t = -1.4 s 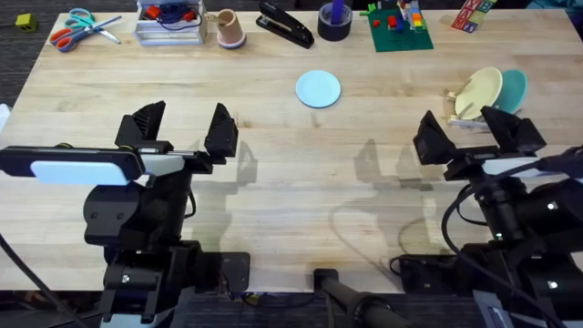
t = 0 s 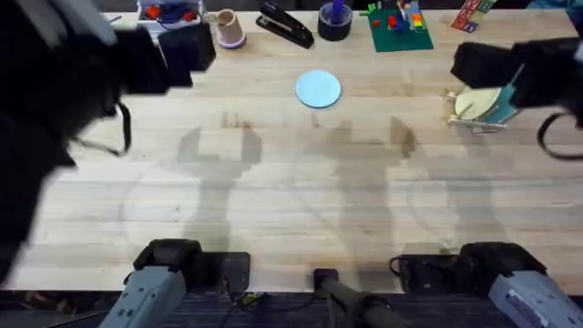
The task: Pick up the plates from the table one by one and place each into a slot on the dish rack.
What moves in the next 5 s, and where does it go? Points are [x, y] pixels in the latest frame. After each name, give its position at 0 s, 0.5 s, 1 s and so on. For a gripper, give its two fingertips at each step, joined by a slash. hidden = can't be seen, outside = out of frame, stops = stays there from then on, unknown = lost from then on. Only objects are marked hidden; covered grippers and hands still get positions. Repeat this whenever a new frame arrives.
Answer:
robot's left gripper: [125, 31]/[191, 29] [153, 23]/[211, 20] [184, 36]/[203, 35] [248, 15]/[248, 15] [285, 39]/[285, 39] [300, 64]/[300, 64] [301, 79]/[301, 79] [304, 88]/[304, 88] stops
robot's right gripper: [466, 48]/[530, 45] [454, 38]/[513, 36] [453, 39]/[510, 37] [453, 39]/[510, 37] [453, 38]/[510, 38] [453, 38]/[510, 38] [453, 38]/[510, 38] [453, 38]/[510, 38] [453, 38]/[510, 38] [423, 42]/[471, 44] [358, 56]/[395, 54]

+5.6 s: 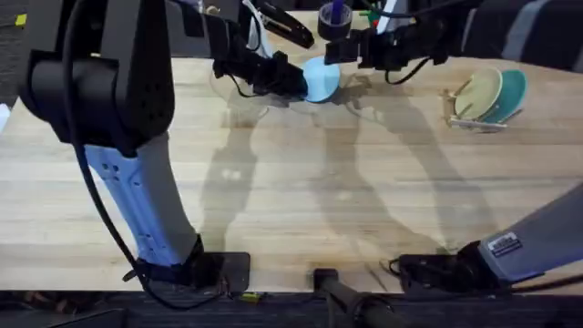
light blue plate: [320, 79] [320, 79] [319, 78] [316, 76] [333, 53] [388, 30] [456, 60] [535, 56] [574, 66] [581, 60] hidden
robot's left gripper: [305, 89]/[305, 89] [305, 89]/[305, 89] [305, 89]/[305, 89] [303, 88]/[303, 88] [294, 61]/[294, 61] [269, 44]/[269, 44] [208, 22]/[256, 27] [199, 16]/[259, 25] stops
robot's right gripper: [329, 61]/[360, 64] [311, 69]/[337, 76] [320, 76]/[327, 78] [321, 73]/[321, 73] [340, 51]/[340, 51] [395, 25]/[396, 25] [465, 55]/[465, 55] [546, 51]/[546, 51] outside outside outside

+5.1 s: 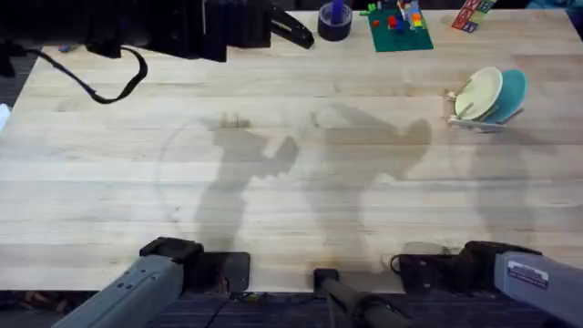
light blue plate: hidden hidden hidden [580, 53] [561, 62] [534, 76] [517, 83] [506, 87] [497, 91] [490, 95] [491, 95]
robot's right gripper: outside outside outside outside [571, 57]/[571, 57] [541, 71]/[541, 71] [522, 78]/[523, 78] [507, 83]/[507, 83] [505, 83]/[508, 83] [503, 83]/[509, 84] [528, 61]/[568, 63]

